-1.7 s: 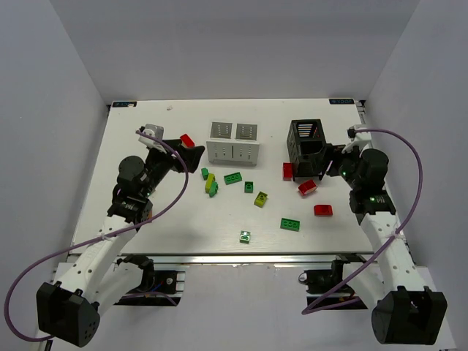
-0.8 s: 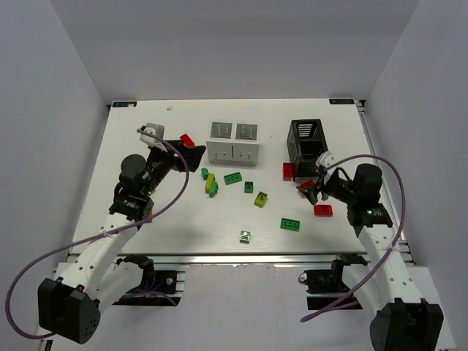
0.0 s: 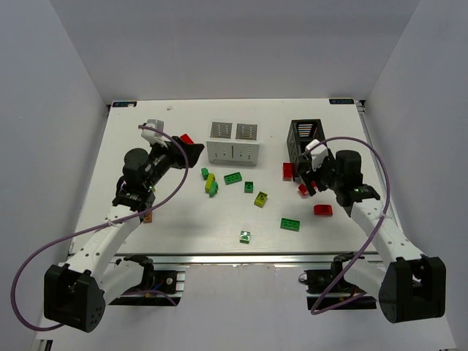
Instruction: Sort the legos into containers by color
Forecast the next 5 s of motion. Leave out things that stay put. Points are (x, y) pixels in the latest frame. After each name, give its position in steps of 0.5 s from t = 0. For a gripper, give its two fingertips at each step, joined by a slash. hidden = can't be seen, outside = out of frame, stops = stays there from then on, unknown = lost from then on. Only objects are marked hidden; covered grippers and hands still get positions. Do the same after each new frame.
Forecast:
robot's right gripper: (303, 181)/(319, 167) (308, 181)/(322, 170) (301, 189)/(313, 174) (302, 215)/(306, 194) (308, 220)/(309, 198) (321, 212)/(324, 191) (324, 217)/(326, 197) (319, 216)/(319, 197) (319, 214)/(319, 202) (308, 194)/(310, 186) (301, 136)/(308, 130)

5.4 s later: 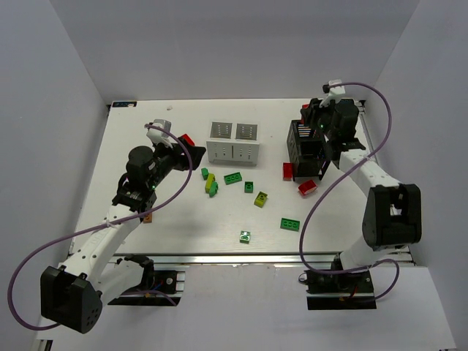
red rectangular lego brick: (306, 113) (306, 118) (307, 123) (308, 128) hidden hidden hidden hidden hidden hidden hidden
robot's left gripper: (187, 145)/(205, 148) (187, 145)/(205, 148) (187, 145)/(205, 148) (188, 145)/(206, 148) (190, 146)/(206, 149) (196, 147)/(208, 150) (175, 143)/(190, 138) (173, 141)/(191, 134) (177, 144)/(194, 138) (181, 148)/(194, 143) (182, 146)/(190, 144)
robot's right gripper: (303, 110)/(311, 108) (303, 117)/(311, 116) (305, 117)/(313, 117) (305, 117)/(316, 116) (297, 124)/(316, 116) (280, 159)/(282, 146) (280, 182)/(291, 157) (285, 175)/(293, 161) stops

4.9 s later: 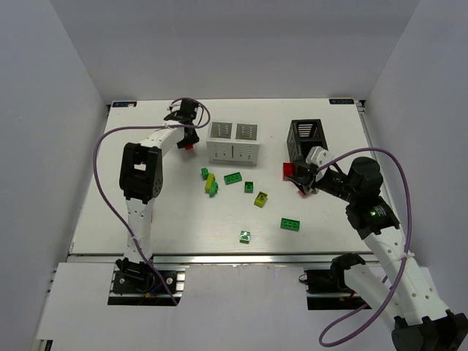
red lego brick: (187, 142) (222, 162) (258, 182) (260, 183) (260, 184) (261, 185) (260, 185) (255, 180) (252, 177) stops
lime green lego brick: hidden hidden (267, 186) (267, 187) (268, 188) (269, 189) (270, 190) (272, 188) (287, 172) (311, 148) (312, 148)
robot's left gripper: (183, 146)/(191, 143) (174, 145)/(182, 142) (234, 143)/(240, 145) (260, 187)/(261, 194) (261, 186)/(262, 194) (262, 188)/(262, 195) (262, 189)/(263, 196) (263, 190)/(263, 197) (258, 186)/(258, 194) (253, 178)/(254, 186) (252, 177)/(254, 186)
robot's right gripper: (285, 174)/(292, 161) (281, 178)/(289, 163) (271, 189)/(277, 165) (275, 191)/(279, 168) (275, 193)/(277, 172) (270, 197)/(270, 179) (268, 198)/(267, 180) (267, 193)/(266, 185) (271, 192)/(271, 183) (287, 160)/(294, 154) (311, 146)/(320, 144)

